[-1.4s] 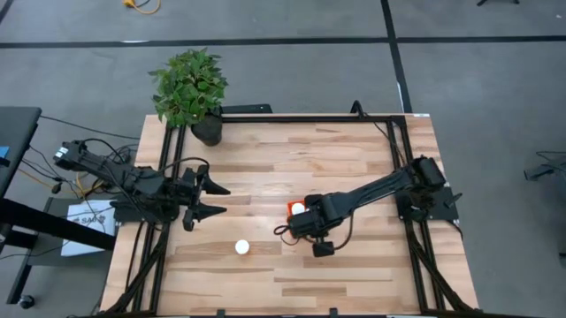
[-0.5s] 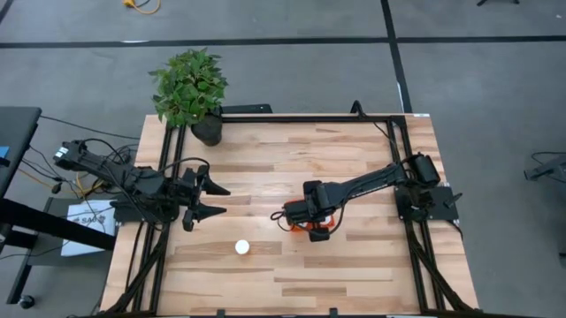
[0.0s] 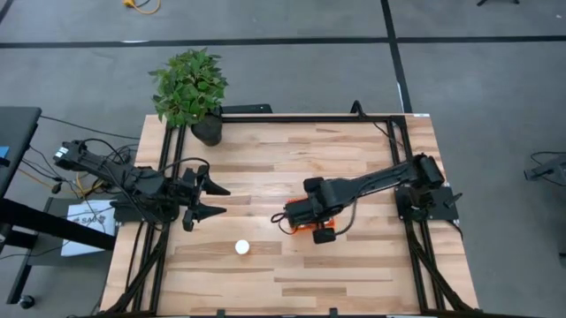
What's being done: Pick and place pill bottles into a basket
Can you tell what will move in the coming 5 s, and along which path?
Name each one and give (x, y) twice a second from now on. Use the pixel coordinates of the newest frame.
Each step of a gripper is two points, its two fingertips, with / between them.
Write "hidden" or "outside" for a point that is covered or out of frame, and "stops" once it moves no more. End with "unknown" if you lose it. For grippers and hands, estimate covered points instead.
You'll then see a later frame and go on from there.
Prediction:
robot's left gripper: (231, 194)/(228, 209) (232, 198)/(229, 213) (242, 221)/(240, 237) (243, 233)/(242, 252) (247, 236)/(246, 255) (245, 235)/(244, 253) (248, 239)/(246, 258) stops
robot's right gripper: (315, 212)/(315, 212) (339, 190)/(339, 190) (362, 179)/(362, 179) (373, 180)/(373, 180) stops

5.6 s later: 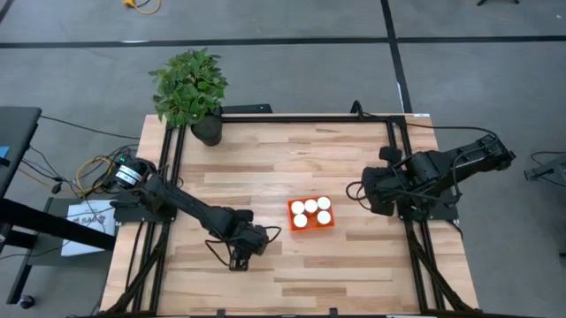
white-capped pill bottle: hidden (267, 234) (282, 215) hidden hidden hidden hidden hidden hidden (312, 222) (312, 222)
robot's left gripper: (250, 239)/(248, 252) (266, 225)/(266, 238) (280, 207)/(281, 220) (305, 208)/(305, 221) (312, 209)/(312, 222) (314, 214)/(314, 227) (313, 214)/(313, 227) (312, 211)/(312, 223) (313, 210)/(312, 223) (312, 212)/(311, 226) (302, 210)/(300, 226)
robot's right gripper: (372, 181)/(372, 181) (374, 179)/(374, 179) (374, 175)/(374, 175) (374, 172)/(374, 172) (379, 167)/(379, 167) (388, 157)/(388, 157) stops

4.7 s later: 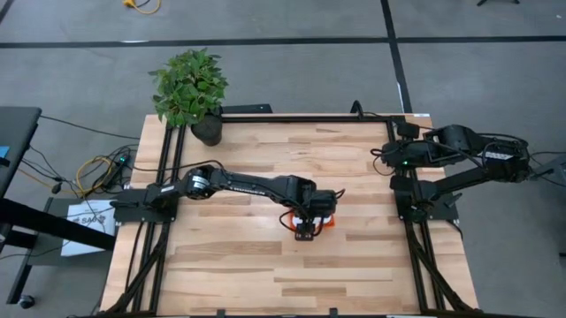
robot's left gripper: (312, 211)/(311, 227) (283, 199)/(282, 216) (272, 158)/(277, 177) (250, 157)/(254, 176) (241, 186)/(240, 202) (229, 188)/(227, 203) (225, 192)/(223, 205) stops
robot's right gripper: (387, 158)/(387, 158) (386, 155)/(386, 155) (372, 146)/(372, 146) (393, 145)/(393, 145) (375, 156)/(375, 156) (371, 164)/(371, 164) stops

